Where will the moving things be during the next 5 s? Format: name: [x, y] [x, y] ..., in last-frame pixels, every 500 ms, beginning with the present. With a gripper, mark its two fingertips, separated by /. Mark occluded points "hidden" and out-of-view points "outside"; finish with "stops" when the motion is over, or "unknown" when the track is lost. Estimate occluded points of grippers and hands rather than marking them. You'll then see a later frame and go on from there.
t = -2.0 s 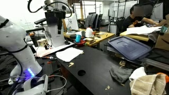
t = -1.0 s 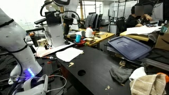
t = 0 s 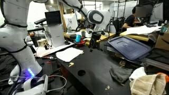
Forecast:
dark grey cloth: [120, 74] [120, 74] [120, 74] [120, 74] [120, 74] [118, 73] [110, 67] [98, 58] [96, 57] [95, 57] [95, 57]
gripper: [91, 52]/[89, 48] [101, 58]/[99, 54] [111, 64]/[108, 60] [120, 68]/[116, 64] [120, 69]/[119, 68] [117, 71]/[117, 71] [107, 65]/[107, 65] [95, 57]/[95, 57] [92, 52]/[92, 51] [92, 47]/[90, 44] [91, 51]/[91, 48]

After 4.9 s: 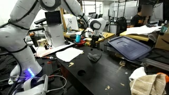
dark grey cloth: [95, 57] [95, 57] [94, 57] [94, 57] [93, 57] [93, 57] [93, 57] [93, 56] [93, 55] [97, 57] [100, 59]
gripper: [91, 50]/[91, 47] [88, 56]/[89, 53] [86, 56]/[87, 55] [87, 55]/[87, 55] [87, 55]/[88, 53] [87, 56]/[88, 53] [88, 56]/[89, 55] [88, 55]/[88, 54] [91, 49]/[91, 49] [102, 50]/[102, 49] [105, 51]/[108, 48]

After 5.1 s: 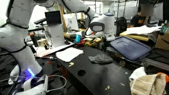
gripper: [105, 51]/[108, 47] [98, 51]/[102, 46] [98, 52]/[100, 48] [101, 53]/[102, 49] [101, 53]/[102, 50] [101, 54]/[101, 51] [101, 57]/[100, 53] [100, 58]/[100, 56] [99, 56]/[99, 56] [102, 52]/[102, 52] [100, 56]/[100, 56]

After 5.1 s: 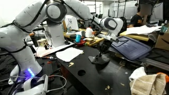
dark grey cloth: [99, 59] [99, 62] [100, 65] [101, 67] [98, 69] [95, 73] stops
gripper: [100, 57]/[100, 57] [99, 59]/[99, 59] [107, 61]/[104, 61] [111, 57]/[101, 58] [104, 56]/[93, 57] [101, 59]/[88, 58] [99, 63]/[88, 62] [98, 66]/[91, 62] [103, 65]/[99, 60] [104, 67]/[104, 62] [104, 68]/[105, 63]

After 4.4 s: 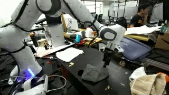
dark grey cloth: [95, 73] [95, 73] [95, 73] [95, 73] [95, 73] [96, 72] [96, 68] [95, 63] [94, 61] stops
gripper: [104, 67]/[103, 61] [105, 68]/[106, 63] [100, 66]/[101, 64] [102, 67]/[102, 67] [102, 68]/[102, 68] [102, 67]/[102, 67] [100, 61]/[100, 61] [96, 56]/[96, 56] [92, 53]/[92, 52] [89, 52]/[87, 49] [88, 56]/[84, 54]

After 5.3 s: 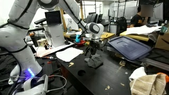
dark grey cloth: [94, 61] [94, 61] [94, 61] [94, 61] [94, 61] [96, 60] [99, 60] [99, 61] [98, 65] stops
gripper: [90, 58]/[85, 56] [93, 60]/[88, 58] [91, 61]/[89, 60] [91, 61]/[90, 61] [92, 58]/[92, 58] [98, 55]/[98, 55] [104, 54]/[104, 54] [103, 55]/[103, 55] [98, 59]/[97, 59] [99, 56]/[92, 57] [95, 56]/[85, 54]

